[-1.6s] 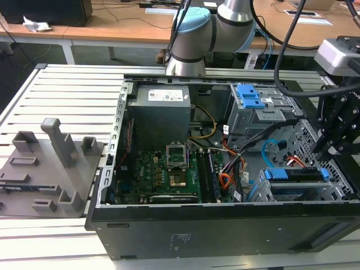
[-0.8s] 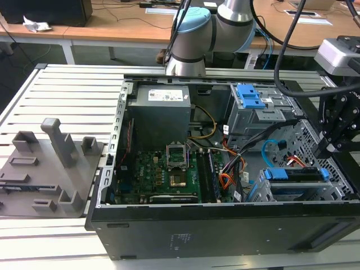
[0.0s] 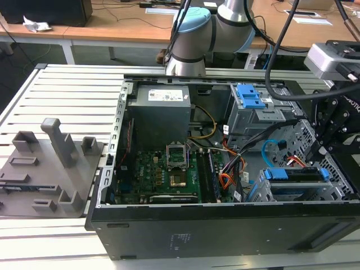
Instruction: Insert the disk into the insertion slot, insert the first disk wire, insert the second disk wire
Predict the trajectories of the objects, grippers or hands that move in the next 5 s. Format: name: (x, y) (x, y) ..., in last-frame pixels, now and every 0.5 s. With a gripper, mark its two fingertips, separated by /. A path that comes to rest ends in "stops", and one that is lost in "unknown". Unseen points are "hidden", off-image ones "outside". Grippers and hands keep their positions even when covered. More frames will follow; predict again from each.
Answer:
gripper: (312, 157)/(312, 157) (308, 158)/(309, 158) (308, 158)/(309, 158) (308, 158)/(309, 158) (306, 153)/(311, 162) (305, 151)/(312, 164) (304, 152)/(314, 164) (304, 152)/(314, 164) (301, 146)/(311, 158) (299, 143)/(308, 154) (297, 139)/(306, 150)

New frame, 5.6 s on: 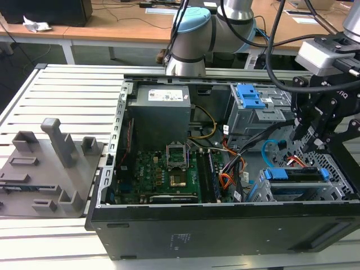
gripper: (297, 139)/(307, 150) (296, 140)/(307, 150) (296, 140)/(306, 151) (295, 141)/(306, 152) (295, 142)/(305, 152) (294, 142)/(305, 153) (294, 143)/(304, 154) (292, 144)/(302, 154) (293, 139)/(303, 150) (287, 138)/(297, 149) (278, 139)/(288, 150)

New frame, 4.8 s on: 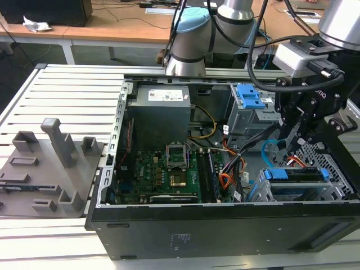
blue SATA cable with black connector: (273, 150) (273, 150) (272, 150) (272, 150) (273, 152) (276, 157) (278, 160) (278, 159) (280, 159) (283, 158) (284, 157)
gripper: (282, 138)/(292, 149) (274, 141)/(284, 152) (275, 142)/(284, 152) (278, 146)/(281, 149) (281, 152)/(283, 155) (287, 165)/(290, 167) (289, 165)/(292, 168) (288, 166)/(290, 169) (290, 166)/(292, 169) (294, 164)/(296, 167) (295, 165)/(297, 168)

